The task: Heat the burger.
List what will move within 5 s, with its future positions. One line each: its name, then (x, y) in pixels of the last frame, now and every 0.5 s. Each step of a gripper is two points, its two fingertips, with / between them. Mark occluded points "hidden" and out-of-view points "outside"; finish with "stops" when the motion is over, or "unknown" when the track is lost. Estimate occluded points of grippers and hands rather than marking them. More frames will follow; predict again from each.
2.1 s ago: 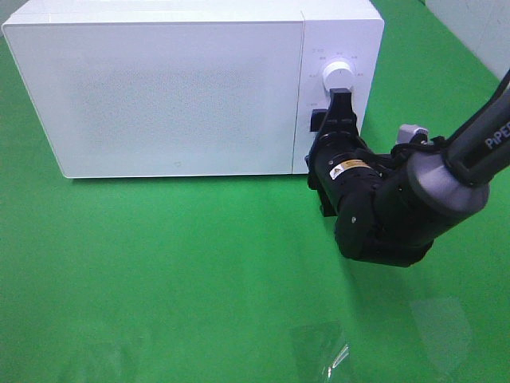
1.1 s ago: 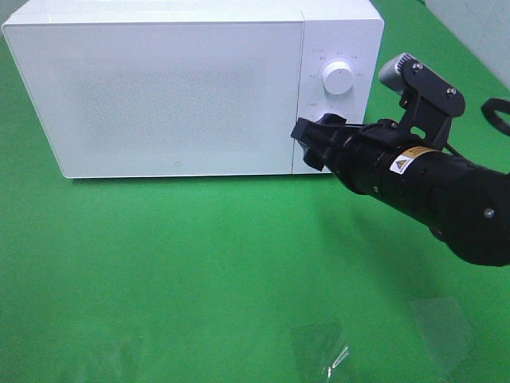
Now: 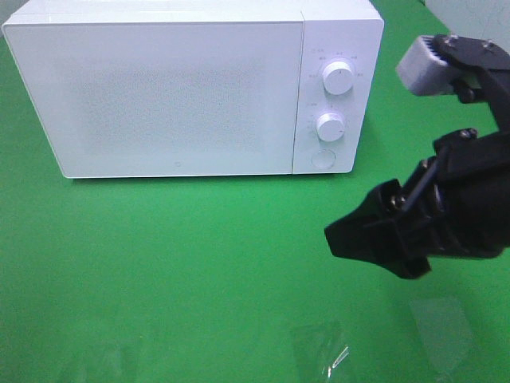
black robot gripper: (327, 237)/(334, 231) (448, 270)/(455, 265) outside outside outside outside outside outside outside outside outside

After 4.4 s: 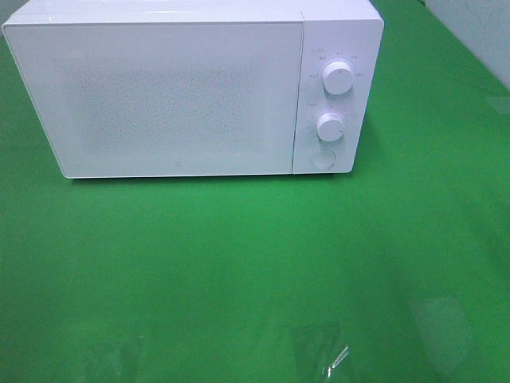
white microwave door: (163, 99) (163, 99) (163, 99) (163, 99) (163, 99) (163, 99) (163, 99) (163, 99) (163, 99) (160, 110) (127, 151)
black robot gripper: outside outside (381, 151)/(378, 158) (372, 171)/(370, 177) (340, 166)/(339, 172) (324, 167)/(324, 174) (327, 158)/(327, 165) (324, 155)/(324, 162) (322, 155)/(322, 161) stops

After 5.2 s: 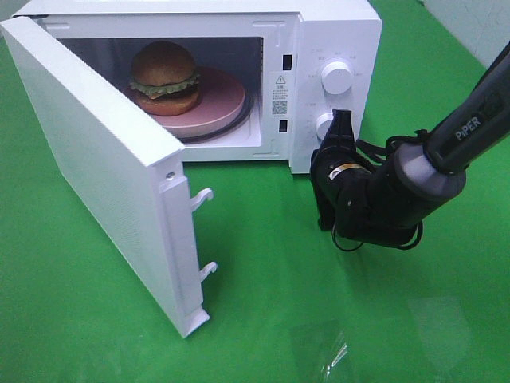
white microwave door: (108, 164) (100, 169) (93, 174) stops
black robot gripper: (320, 154)/(320, 160) (307, 152)/(307, 158) (294, 149)/(294, 156) (318, 150)/(319, 157) (341, 151)/(345, 158) (331, 152)/(337, 155) (322, 173)/(329, 182) (345, 166)/(352, 170) (375, 149)/(382, 147) (377, 159)/(384, 140) (381, 180)/(389, 117)

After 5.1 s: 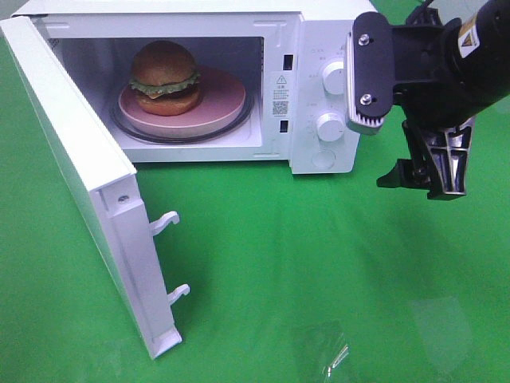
pink plate: (182, 102) (182, 102) (182, 102) (182, 102) (182, 102) (182, 102) (182, 102) (184, 102) (193, 104) (198, 108) (195, 109)
burger with lettuce: (165, 79) (165, 79) (165, 79) (165, 79) (165, 79) (165, 79) (165, 79) (167, 79) (177, 80) (180, 83) (174, 88)
black robot gripper: (378, 183)/(386, 108) (292, 175)/(296, 92) (257, 167)/(261, 91) (222, 159)/(226, 90) (202, 154)/(207, 91) (190, 149)/(198, 91) (186, 148)/(196, 95) (185, 148)/(197, 102) (187, 143)/(200, 114) (196, 141)/(202, 125) (207, 143)/(209, 128)

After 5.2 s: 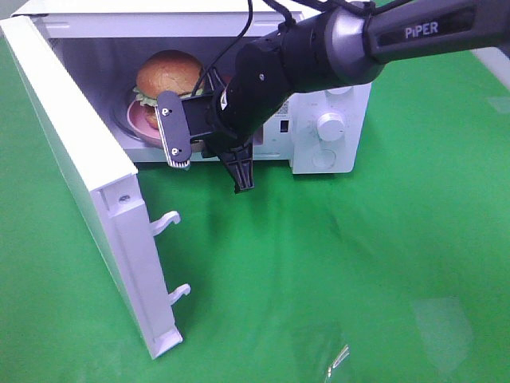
pink plate: (194, 109) (189, 106) (192, 117) (212, 134) (247, 145) (296, 154) (371, 178) (464, 189) (508, 199) (508, 214) (508, 228)
burger with lettuce: (171, 90) (164, 85) (166, 94) (186, 109) (220, 115) (266, 117) (338, 133) (431, 140) hidden hidden hidden
black robot gripper: (211, 144)/(212, 128) (218, 144)/(218, 128) (233, 153)/(232, 138) (260, 167)/(259, 152) (301, 176)/(301, 160) (359, 188)/(359, 172) (441, 219)/(442, 201) outside outside outside (504, 267)/(508, 247)

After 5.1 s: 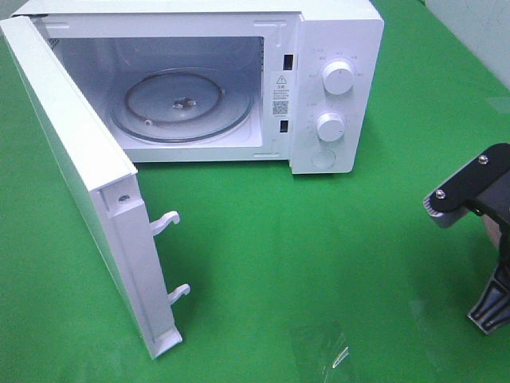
pink plate: (508, 231) hidden hidden (508, 274) stops
black robot gripper: (504, 267)/(508, 247) (491, 274)/(497, 257) (473, 281)/(481, 265) (453, 280)/(471, 261) (419, 255)/(469, 228) (422, 240)/(478, 215) outside outside outside outside outside

